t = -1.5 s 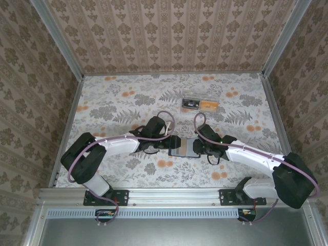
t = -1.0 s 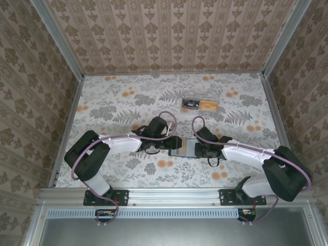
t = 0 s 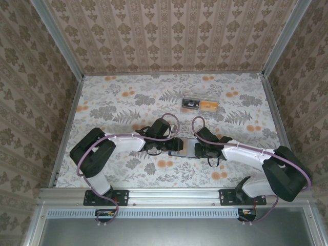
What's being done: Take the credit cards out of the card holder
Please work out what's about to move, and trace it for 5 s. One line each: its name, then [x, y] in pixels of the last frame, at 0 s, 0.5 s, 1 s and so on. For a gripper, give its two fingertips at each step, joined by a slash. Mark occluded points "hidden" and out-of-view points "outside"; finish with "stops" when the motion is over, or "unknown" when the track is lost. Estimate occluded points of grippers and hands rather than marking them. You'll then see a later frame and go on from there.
orange card with black stripe: [183, 147] [184, 147] [185, 147] [185, 146] [184, 146] [184, 146] [184, 146] [185, 146] [186, 147] [192, 147] [199, 142]
robot's left gripper: [175, 147]/[182, 147] [177, 147]/[186, 147] [178, 147]/[188, 146] [179, 147]/[190, 146] [178, 145]/[188, 144] [177, 143]/[182, 142] [177, 147]/[178, 147] stops
robot's right gripper: [197, 151]/[202, 151] [198, 152]/[202, 152] [198, 152]/[202, 152] [198, 151]/[203, 152] [199, 143]/[204, 144] [188, 146]/[192, 147] [188, 145]/[191, 146] [189, 146]/[191, 147] [190, 147]/[190, 147] [196, 147]/[197, 147] [206, 145]/[206, 145]

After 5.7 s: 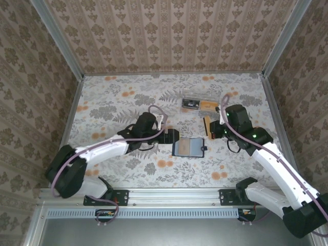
orange card with black stripe: [209, 127] hidden hidden hidden [208, 107] stops
robot's left gripper: [168, 137]/[179, 136] [150, 136]/[163, 137] [145, 137]/[159, 138] [142, 137]/[157, 137] stops
robot's right gripper: [211, 126]/[211, 126] [207, 114]/[207, 114] [207, 111]/[207, 110] [207, 106]/[207, 106] [211, 105]/[211, 104] [210, 105]/[210, 104] [209, 102]/[210, 101] [210, 103]/[210, 103] [211, 104]/[212, 102] [210, 104]/[211, 101] [210, 99]/[211, 96]

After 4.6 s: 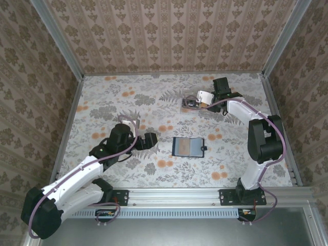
robot's left gripper: [141, 138]/[155, 137] [141, 138]/[156, 137] [151, 141]/[162, 139] [170, 143]/[178, 142] [176, 145]/[182, 144] [177, 147]/[183, 146] [178, 148]/[184, 147] [181, 147]/[190, 146] stops
robot's right gripper: [210, 104]/[211, 101] [210, 96]/[212, 94] [211, 111]/[214, 111] [203, 144]/[205, 144] [200, 149]/[202, 149] [199, 150]/[202, 150] [199, 150]/[202, 150] [200, 151]/[202, 151] [200, 150]/[204, 150] [205, 151]/[211, 152] [204, 153]/[207, 154]

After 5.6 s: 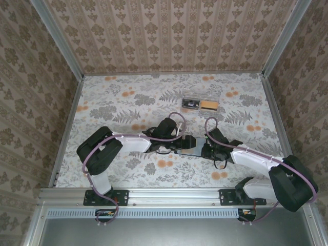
robot's left gripper: [185, 146]/[195, 145] [190, 145]/[201, 144] [198, 147]/[208, 146] [187, 139]/[194, 139] [181, 143]/[181, 143] [180, 146]/[180, 146] [180, 146]/[180, 146] [180, 147]/[180, 147] [180, 146]/[180, 146] [189, 143]/[189, 143] [188, 147]/[188, 147]
robot's right gripper: [203, 153]/[207, 154] [204, 153]/[208, 154] [212, 151]/[215, 152] [207, 148]/[210, 149] [195, 144]/[197, 145] [191, 146]/[194, 147] [191, 146]/[193, 147] [196, 146]/[197, 146] [200, 146]/[200, 146] [199, 147]/[200, 147] [197, 147]/[199, 148]

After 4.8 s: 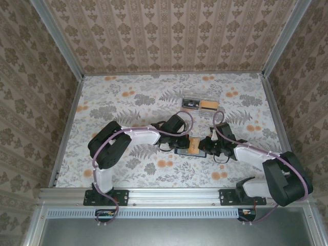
orange printed card: [194, 146] [195, 145] [203, 143] [206, 131] [205, 110] hidden hidden hidden [207, 106] stops
robot's left gripper: [188, 147]/[188, 147] [188, 147]/[188, 147] [187, 147]/[187, 147] [182, 136]/[189, 136] [153, 130]/[167, 130] [143, 133]/[156, 133] [139, 134]/[154, 133] stops
robot's right gripper: [198, 147]/[200, 147] [198, 146]/[198, 147] [206, 145]/[206, 145] [210, 131]/[211, 131] [208, 112]/[208, 111] [209, 112]/[209, 112] [209, 105]/[209, 105] stops

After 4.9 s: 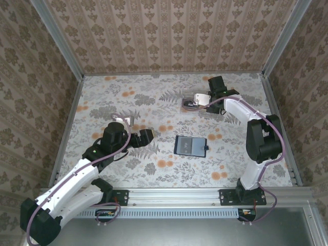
robot's left gripper: [137, 134]/[151, 132] [137, 134]/[151, 132] [137, 135]/[151, 133] [137, 135]/[151, 133] [137, 135]/[151, 133] [136, 135]/[150, 133] [136, 135]/[150, 133] [136, 135]/[150, 133] [137, 136]/[151, 134] [148, 141]/[159, 140] [166, 145]/[173, 144]
robot's right gripper: [210, 105]/[210, 104] [210, 104]/[210, 103] [210, 104]/[210, 103] [210, 105]/[210, 102] [209, 103]/[211, 97] [209, 97]/[211, 94] [208, 101]/[211, 98] [209, 100]/[212, 97] [215, 91]/[220, 89] [210, 127]/[214, 127] [206, 145]/[209, 146]

